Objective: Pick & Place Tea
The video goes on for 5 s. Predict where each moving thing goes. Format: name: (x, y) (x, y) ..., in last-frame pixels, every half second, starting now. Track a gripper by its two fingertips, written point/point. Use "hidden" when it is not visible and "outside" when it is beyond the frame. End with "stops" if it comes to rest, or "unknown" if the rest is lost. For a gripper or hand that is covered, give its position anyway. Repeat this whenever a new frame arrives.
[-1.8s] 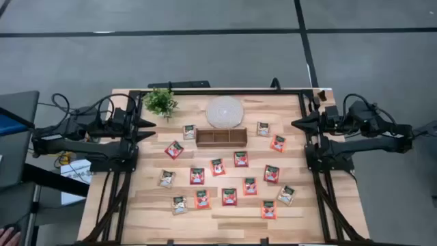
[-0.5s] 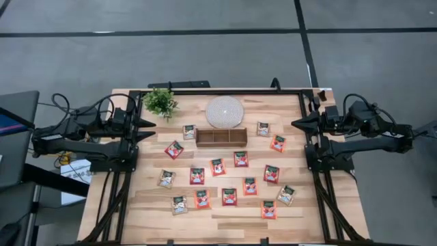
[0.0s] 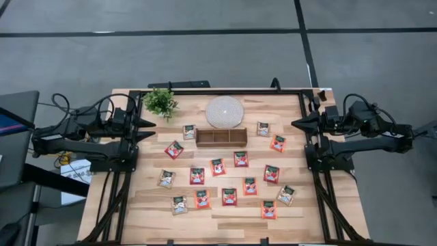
robot's left gripper: (158, 125)/(157, 132) (158, 123)/(157, 130) (169, 128)/(171, 133) (171, 129)/(173, 133) (164, 135)/(166, 138) (177, 127)/(178, 131) (187, 119)/(188, 123) (190, 120)/(191, 123) (193, 122)/(193, 125) (192, 119)/(193, 123) (191, 124)/(192, 129)

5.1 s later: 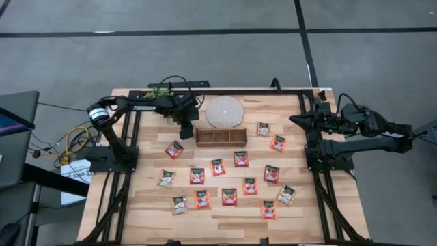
beige tea bag: (189, 132) (189, 132) (189, 130) (189, 126) (189, 122) (189, 120) hidden hidden hidden hidden hidden
robot's left gripper: (191, 124)/(192, 129) (190, 123)/(190, 128) (189, 125)/(190, 130) (188, 128)/(188, 128) (186, 120)/(186, 120) (197, 116)/(197, 116) (207, 115)/(207, 115) (209, 123)/(209, 123) (206, 125)/(206, 125) stops

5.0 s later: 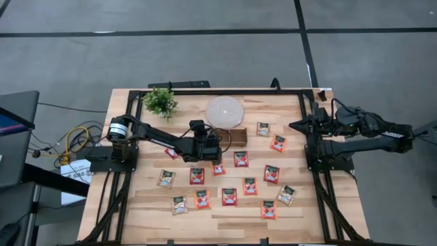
robot's left gripper: (206, 129)/(206, 129) (205, 128)/(205, 128) (207, 128)/(207, 128) (207, 127)/(207, 129) (207, 124)/(207, 127) (208, 126)/(209, 129) (204, 124)/(204, 127) (184, 141)/(186, 144) (167, 170)/(168, 173) (168, 173)/(169, 176) (170, 169)/(170, 172)

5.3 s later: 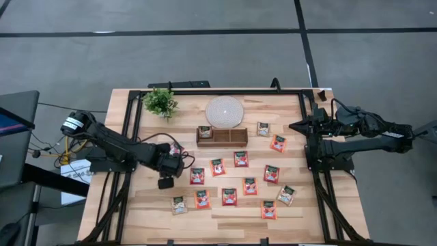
robot's left gripper: (170, 167)/(171, 170) (166, 171)/(166, 174) (168, 170)/(168, 173) (167, 171)/(167, 173) (167, 173)/(168, 174) (168, 172)/(168, 172) (179, 156)/(179, 156) (204, 125)/(204, 125) stops

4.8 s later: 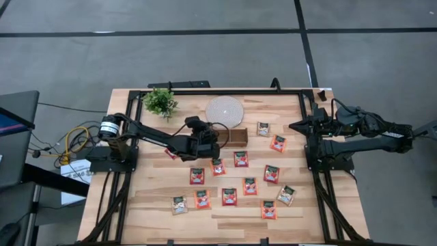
robot's left gripper: (206, 123)/(206, 123) (204, 122)/(204, 122) (205, 125)/(205, 125) (205, 125)/(205, 125) (205, 125)/(205, 125) (205, 123)/(206, 126) (206, 123)/(208, 128) (186, 177)/(187, 181) (177, 185)/(179, 190) (181, 191)/(183, 195) (180, 193)/(182, 197)

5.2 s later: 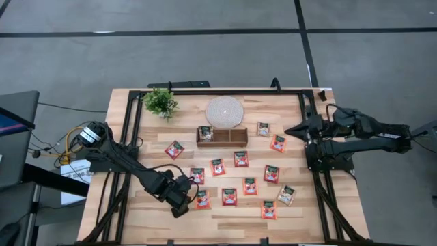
robot's left gripper: (179, 194)/(180, 198) (177, 193)/(179, 198) (177, 197)/(178, 201) (177, 197)/(177, 198) (179, 179)/(179, 179) (197, 139)/(197, 139) (208, 126)/(208, 126) (206, 129)/(206, 129) stops

